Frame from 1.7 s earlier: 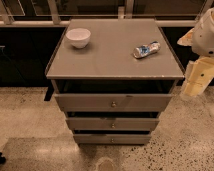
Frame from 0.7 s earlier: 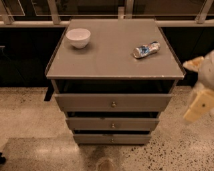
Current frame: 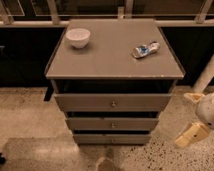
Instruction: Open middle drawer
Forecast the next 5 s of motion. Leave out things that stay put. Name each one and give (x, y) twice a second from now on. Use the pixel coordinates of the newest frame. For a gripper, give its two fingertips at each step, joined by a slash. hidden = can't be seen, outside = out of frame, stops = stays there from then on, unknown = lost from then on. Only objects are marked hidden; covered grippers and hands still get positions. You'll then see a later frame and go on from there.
robot gripper: (176, 145)/(184, 95) (172, 146)/(186, 98) (164, 146)/(183, 106) (156, 143)/(180, 112) (156, 140)/(182, 110) (151, 137)/(177, 112) (145, 135)/(172, 114) (139, 133)/(163, 117) (141, 128)/(152, 121) (145, 125)/(149, 122) (145, 124)/(146, 122)

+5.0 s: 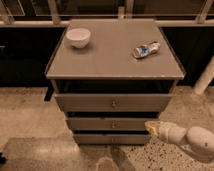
gray wooden drawer with brass knob: (113, 122) (113, 122) (113, 122) (113, 122) (113, 122) (112, 122) (112, 123) (112, 125) (113, 128) (113, 128) (113, 131)
robot gripper: (145, 124)/(146, 122) (144, 122)/(145, 121) (142, 119)/(144, 118) (140, 115)/(142, 114) (140, 114)/(141, 112) (139, 115)/(141, 113) (139, 116)/(140, 115) (138, 119)/(140, 118) (138, 123)/(140, 122) (138, 124)/(139, 123) (138, 130)/(140, 128)

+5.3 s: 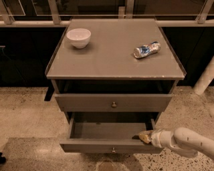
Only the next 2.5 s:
robot gripper: (139, 135)/(140, 133) (139, 138)/(141, 136) (142, 135)/(143, 133) (144, 130)/(146, 128) (143, 129)/(148, 125) (141, 131)/(151, 124)

